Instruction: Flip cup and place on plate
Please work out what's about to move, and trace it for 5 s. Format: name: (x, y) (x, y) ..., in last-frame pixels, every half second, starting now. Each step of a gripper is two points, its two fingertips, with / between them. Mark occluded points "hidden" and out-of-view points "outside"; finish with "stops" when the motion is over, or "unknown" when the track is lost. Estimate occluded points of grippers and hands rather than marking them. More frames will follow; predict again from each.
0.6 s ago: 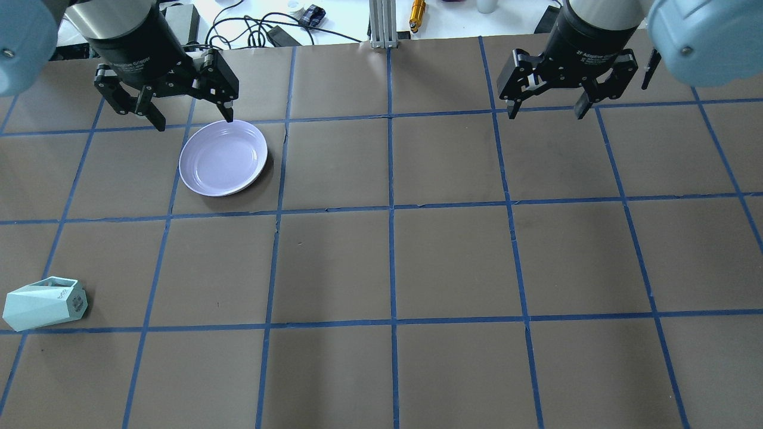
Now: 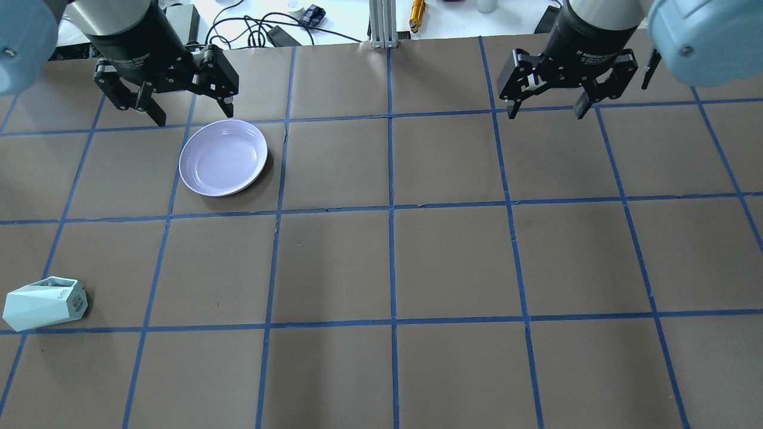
robot's left gripper: (168, 122)/(229, 115) (165, 124)/(226, 117) (152, 123)/(213, 117) (87, 133)/(148, 126) (5, 162)/(62, 153) outside/(1, 185) outside outside outside outside (15, 306)/(4, 291)

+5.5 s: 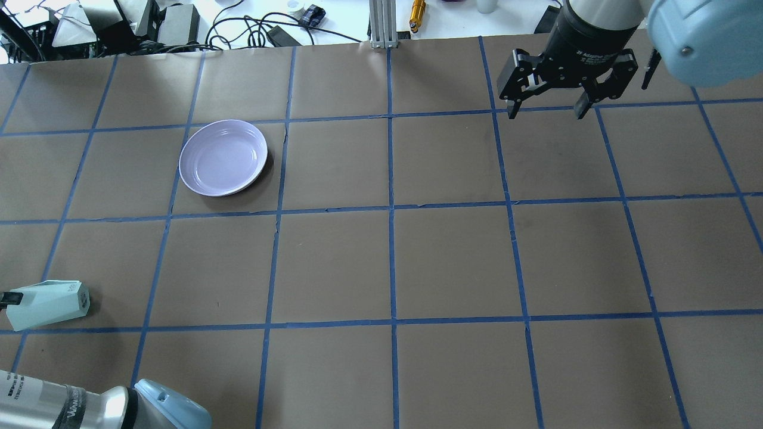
mint green faceted cup: (48, 305) (43, 267) (38, 229) (71, 183) (130, 142) (163, 132) (182, 137) (201, 142) (214, 147) stops
robot's left gripper: (26, 302)/(19, 296) (21, 289)/(20, 289) (8, 238)/(7, 238) (55, 168)/(55, 167) (131, 133)/(132, 133) (174, 119)/(175, 119) (203, 122)/(204, 122) (216, 133)/(217, 134) (220, 147)/(221, 147) (211, 142)/(227, 149) (179, 115)/(220, 126)

